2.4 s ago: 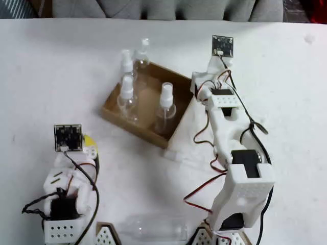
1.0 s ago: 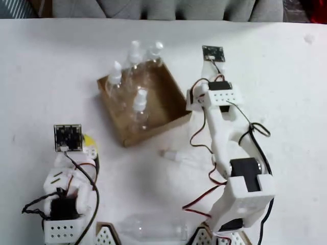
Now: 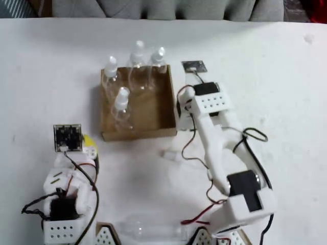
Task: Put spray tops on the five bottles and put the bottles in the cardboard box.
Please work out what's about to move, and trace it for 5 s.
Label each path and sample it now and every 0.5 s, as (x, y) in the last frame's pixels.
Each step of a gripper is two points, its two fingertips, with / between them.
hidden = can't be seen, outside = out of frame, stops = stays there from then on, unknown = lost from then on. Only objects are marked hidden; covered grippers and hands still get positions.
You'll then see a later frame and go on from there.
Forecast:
clear plastic bottle: (154, 228) (154, 228) (154, 228) (154, 228) (154, 228) (154, 228) (154, 228) (154, 228) (154, 228) (154, 227) (152, 222)
left gripper: (79, 135)/(85, 134) (79, 135)/(85, 134) (79, 135)/(85, 134) (76, 139)/(82, 139) (82, 148)/(89, 150) (116, 174)/(123, 182) (144, 202)/(148, 223) (152, 212)/(152, 242) (153, 214)/(154, 244) (152, 214)/(157, 240) (151, 212)/(157, 230)
right gripper: (185, 125)/(194, 122) (191, 139)/(197, 134) (194, 176)/(198, 169) (191, 171)/(196, 165) (224, 153)/(232, 151) (233, 150)/(242, 148) (237, 148)/(246, 148) (245, 143)/(254, 145) stops

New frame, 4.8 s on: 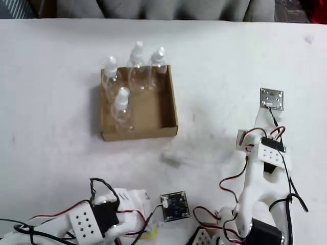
clear plastic bottle: (153, 223) (147, 214) (111, 170) (72, 169) (56, 163) (51, 162) (52, 164) (54, 167) stops
left gripper: (152, 213)/(157, 232) (145, 204)/(153, 222) (104, 166)/(124, 179) (67, 168)/(93, 172) (47, 166)/(83, 164) (34, 166)/(66, 166) (40, 168)/(54, 170) (57, 177)/(69, 181) (62, 177)/(73, 181) (60, 175)/(68, 182) (55, 176)/(60, 187)

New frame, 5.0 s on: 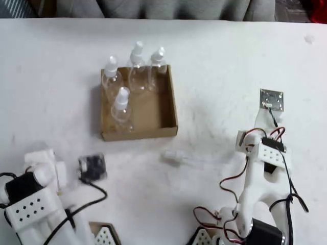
clear plastic bottle: (56, 169) (58, 167) (61, 166) (63, 163) (66, 158) (70, 152) stops
left gripper: (55, 176)/(59, 188) (57, 171)/(61, 183) (59, 166)/(62, 177) (60, 161)/(64, 173) (57, 157)/(69, 172) (55, 152)/(74, 171) (51, 145)/(79, 166) (47, 136)/(84, 156) (58, 132)/(90, 151) (68, 136)/(96, 155) (68, 136)/(86, 148)

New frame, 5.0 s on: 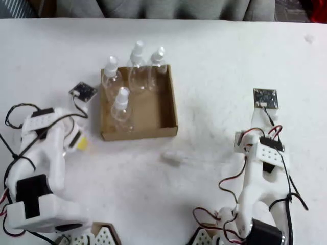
clear plastic bottle: (71, 150) (76, 144) (77, 142) (77, 142) (77, 142) (77, 142) (75, 141) (68, 134) (98, 127) (127, 128) (143, 131)
white spray top with tube: (184, 158) (184, 158) (184, 158) (184, 158) hidden hidden hidden hidden hidden hidden (260, 106)
left gripper: (68, 136)/(86, 148) (71, 136)/(95, 143) (69, 134)/(93, 138) (69, 134)/(93, 136) (69, 134)/(93, 136) (69, 134)/(93, 136) (67, 133)/(92, 136) (59, 126)/(89, 127) (92, 109)/(125, 114) (123, 110)/(155, 122) (137, 113)/(170, 128)
right gripper: (245, 142)/(253, 144) (245, 142)/(253, 144) (213, 137)/(224, 130) (181, 158)/(185, 142) (172, 164)/(174, 148) (171, 163)/(173, 150) (177, 157)/(179, 148) (204, 138)/(211, 131) (242, 129)/(254, 125) (260, 112)/(275, 113) (252, 96)/(269, 100)

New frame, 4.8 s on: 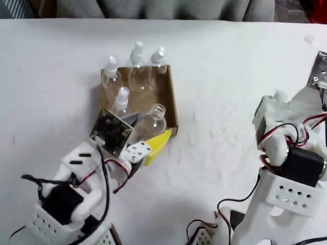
clear plastic bottle: (144, 131) (142, 131) (146, 132) (148, 132) (149, 133) (149, 133) (147, 133) (146, 134) (144, 133) (138, 129) (133, 124)
white spray top with tube: (275, 108) (237, 104) (220, 44) (190, 56) (171, 63) (166, 65) (161, 70) (152, 84) (142, 96) (134, 94) (125, 92)
left gripper: (139, 113)/(171, 130) (134, 112)/(167, 126) (138, 115)/(168, 127) (140, 115)/(170, 126) (141, 114)/(170, 126) (141, 114)/(169, 128) (141, 114)/(167, 130) (138, 115)/(165, 131) (134, 115)/(162, 130) (126, 112)/(156, 122) (118, 108)/(150, 113)
right gripper: (268, 100)/(284, 104) (229, 90)/(245, 94) (212, 30)/(232, 33) (181, 43)/(206, 40) (161, 51)/(186, 46) (156, 52)/(180, 47) (152, 58)/(173, 54) (143, 75)/(160, 70) (137, 93)/(151, 87) (150, 105)/(162, 100) (163, 117)/(172, 113)

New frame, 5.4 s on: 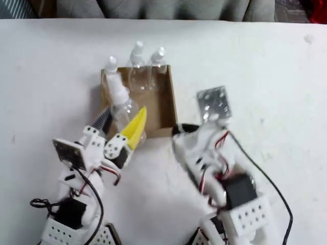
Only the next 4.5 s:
clear plastic bottle: (128, 120) (125, 111) (125, 116) (124, 117) (124, 119) (125, 120) (130, 118) (138, 113) (147, 107) (155, 106)
white spray top with tube: (118, 90) (112, 78) (114, 84) (111, 88) (111, 90) (109, 93) (114, 95) (125, 92) (139, 85) (151, 85)
left gripper: (111, 106)/(146, 107) (106, 98)/(139, 94) (108, 104)/(141, 102) (107, 105)/(140, 104) (107, 106)/(140, 105) (106, 107)/(140, 105) (111, 106)/(146, 105) (120, 100)/(156, 101) (133, 91)/(165, 95) (144, 89)/(173, 96)
right gripper: (174, 127)/(180, 124) (127, 151)/(132, 148) (114, 147)/(127, 140) (120, 146)/(131, 138) (120, 146)/(131, 139) (121, 146)/(132, 139) (148, 143)/(156, 138) (184, 137)/(188, 137) (192, 126)/(196, 126) (192, 128)/(196, 128)

